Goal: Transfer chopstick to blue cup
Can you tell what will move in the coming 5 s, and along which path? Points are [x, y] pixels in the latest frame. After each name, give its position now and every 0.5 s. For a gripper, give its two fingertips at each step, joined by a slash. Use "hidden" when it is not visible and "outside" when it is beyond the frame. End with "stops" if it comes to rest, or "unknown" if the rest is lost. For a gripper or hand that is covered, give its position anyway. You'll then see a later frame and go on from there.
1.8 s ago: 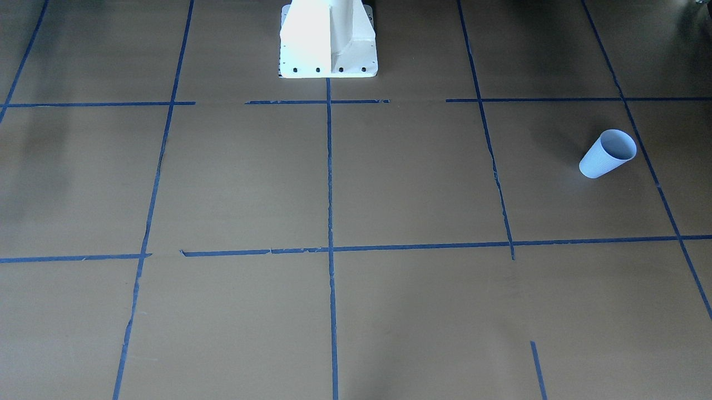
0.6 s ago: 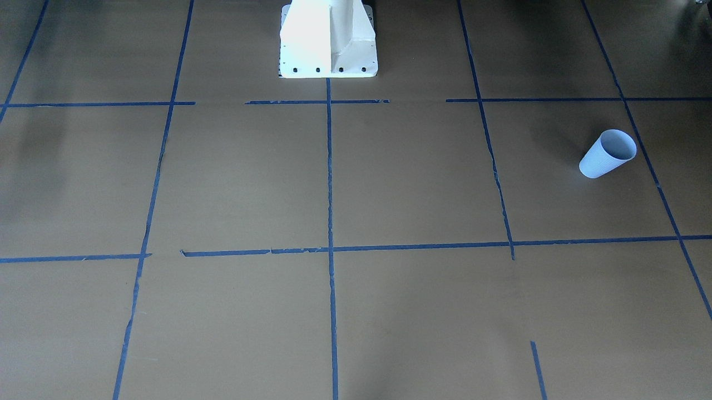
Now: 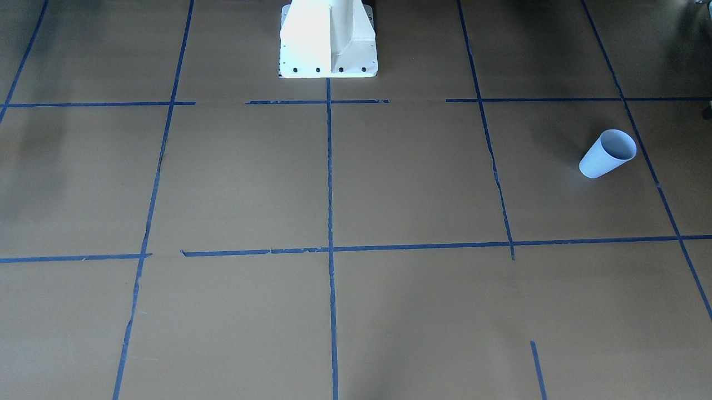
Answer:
light blue cup: [607, 154] [607, 154] [607, 155] [602, 156] [522, 158] [434, 159] [353, 160] [344, 159] [335, 158] stops
robot's left gripper: outside/[676, 124] [658, 148]/[622, 140] [642, 151]/[615, 145] [621, 153]/[619, 153] [532, 161]/[531, 161] [377, 152]/[375, 152] [350, 147]/[349, 147] [346, 144]/[344, 145] [354, 143]/[337, 144] [365, 137]/[326, 138] [382, 144]/[342, 146]

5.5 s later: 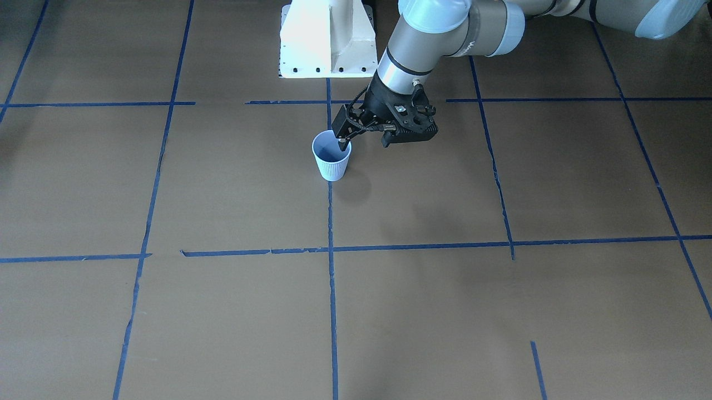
pink chopstick: hidden hidden hidden hidden hidden hidden hidden hidden hidden [51, 80] [151, 94]
robot's left gripper: [382, 144]/[343, 147] [382, 144]/[344, 147] [383, 144]/[344, 147] [382, 142]/[343, 145] [383, 141]/[344, 144] [385, 140]/[346, 143] [385, 140]/[346, 142] [385, 140]/[346, 142] [388, 139]/[349, 140] [444, 144]/[404, 142] [504, 158]/[464, 158]
robot's right gripper: outside outside outside outside outside outside outside outside outside outside [187, 101]/[185, 104]

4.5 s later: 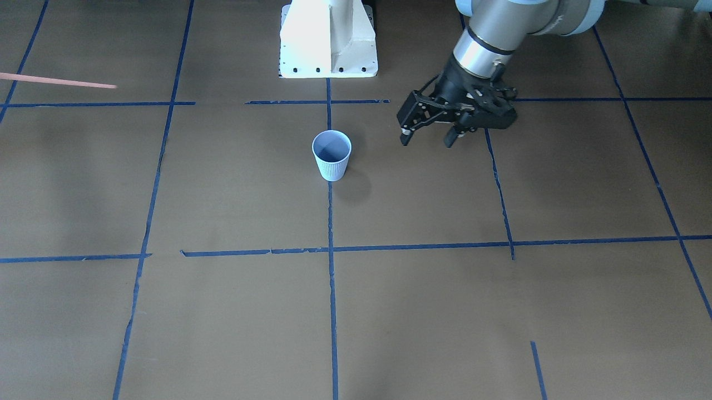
pink chopstick: [51, 80] [151, 94] [251, 109] [304, 120] [306, 126] [314, 139] [312, 142] stops
robot's left gripper: [444, 144]/[404, 142] [504, 158]/[464, 158] [508, 159]/[467, 158] [506, 159]/[466, 159] [506, 161]/[465, 161] [504, 160]/[464, 159] [555, 174]/[510, 170] [646, 199]/[595, 191] outside/[697, 206] outside outside
robot's right gripper: outside [187, 101]/[185, 104] [280, 115]/[276, 118] [306, 115]/[303, 117] [307, 120]/[303, 122] [321, 111]/[297, 122] [257, 130]/[216, 146] [88, 187]/[40, 201] outside outside outside

